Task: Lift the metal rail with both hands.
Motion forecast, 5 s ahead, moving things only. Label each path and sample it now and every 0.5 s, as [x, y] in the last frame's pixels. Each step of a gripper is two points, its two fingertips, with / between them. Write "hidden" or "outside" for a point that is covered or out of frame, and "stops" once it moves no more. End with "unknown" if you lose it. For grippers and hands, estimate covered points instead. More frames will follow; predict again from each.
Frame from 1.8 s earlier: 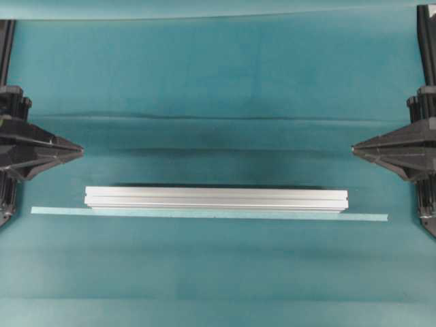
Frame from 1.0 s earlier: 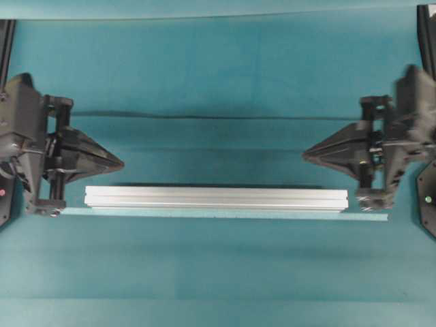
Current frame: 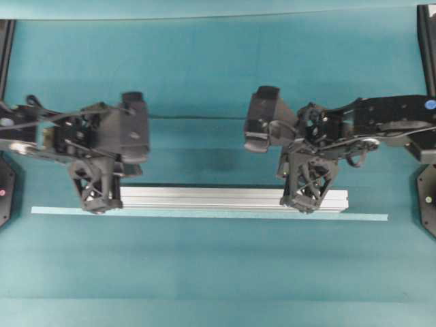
silver metal rail: [216, 200] [216, 200] [216, 200] [216, 200] [216, 200] [216, 200] [216, 200] [216, 200] [216, 200] [217, 191] [217, 180]
left gripper: [142, 174]/[142, 170] [151, 174]/[151, 170] [152, 201]/[150, 164] [149, 209]/[148, 170] [147, 216]/[146, 177] [151, 216]/[149, 180] [152, 211]/[151, 189] [153, 210]/[152, 191] [153, 210]/[152, 191] [150, 204]/[149, 183] [145, 194]/[144, 172]
right gripper: [277, 176]/[277, 173] [273, 180]/[273, 176] [278, 212]/[278, 173] [278, 215]/[278, 176] [278, 218]/[278, 179] [273, 219]/[274, 182] [272, 213]/[273, 190] [272, 211]/[273, 192] [272, 211]/[273, 192] [276, 203]/[277, 183] [279, 192]/[279, 171]

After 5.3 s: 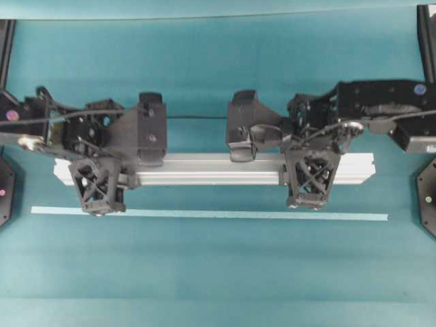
silver metal rail: [215, 169] [213, 153] [213, 135] [215, 113] [215, 102] [214, 99] [212, 120] [210, 140] [210, 158] [212, 169] [215, 180]
left gripper: [140, 183]/[139, 161] [132, 169]/[131, 145] [126, 154]/[124, 125] [122, 135]/[118, 97] [118, 125]/[113, 84] [117, 123]/[111, 82] [125, 140]/[120, 105] [132, 156]/[129, 128] [140, 171]/[138, 148] [145, 182]/[144, 160] [151, 192]/[149, 172]
right gripper: [280, 183]/[280, 161] [283, 169]/[283, 144] [291, 152]/[292, 124] [303, 133]/[306, 96] [305, 123]/[309, 83] [303, 122]/[307, 81] [293, 139]/[296, 104] [282, 156]/[284, 128] [274, 171]/[275, 148] [272, 182]/[273, 160] [270, 193]/[272, 172]

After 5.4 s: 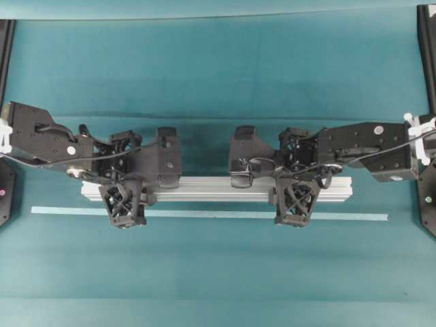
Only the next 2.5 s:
silver metal rail: [217, 189] [216, 195] [216, 198] stops
left gripper: [155, 200]/[154, 181] [155, 205]/[153, 186] [156, 208]/[155, 189] [157, 208]/[155, 189] [157, 208]/[156, 189] [154, 214]/[153, 184]
right gripper: [269, 201]/[270, 181] [269, 206]/[270, 187] [269, 209]/[270, 190] [270, 209]/[270, 190] [270, 209]/[270, 190] [274, 214]/[274, 184]

